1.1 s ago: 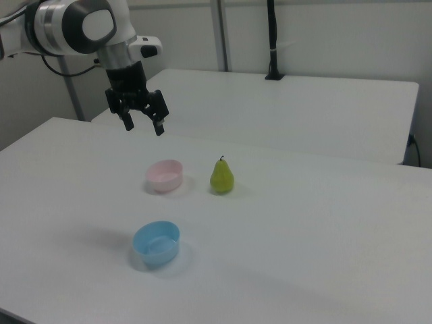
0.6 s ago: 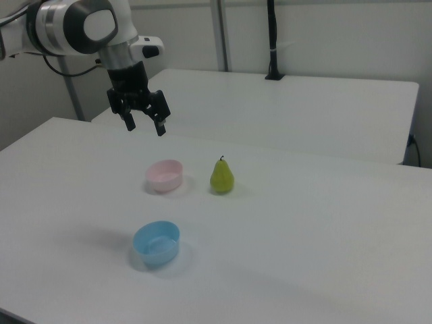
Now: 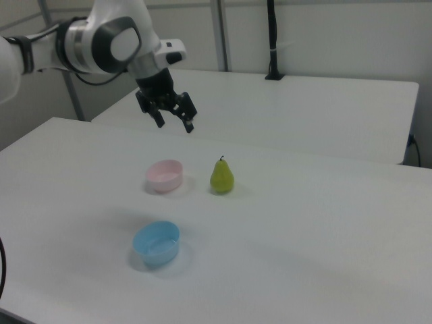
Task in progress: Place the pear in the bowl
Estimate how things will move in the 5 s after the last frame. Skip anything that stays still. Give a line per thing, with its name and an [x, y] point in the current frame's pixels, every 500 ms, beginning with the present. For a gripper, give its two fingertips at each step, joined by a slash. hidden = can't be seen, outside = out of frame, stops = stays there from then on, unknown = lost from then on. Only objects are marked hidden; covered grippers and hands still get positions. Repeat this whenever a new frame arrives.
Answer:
green pear: [222, 178] [222, 178] [222, 178] [219, 169] [213, 152] [206, 134] [165, 137] [150, 146] [159, 161] [164, 169] [164, 171]
gripper: [189, 130]/[163, 126] [221, 153]/[196, 148] [231, 177]/[208, 172] [234, 184]/[213, 179] [235, 174]/[216, 170] [222, 142]/[203, 138] [162, 133]/[145, 128] [164, 156]/[148, 151] [171, 170]/[155, 165] [176, 175]/[161, 170] [176, 160]/[156, 154]

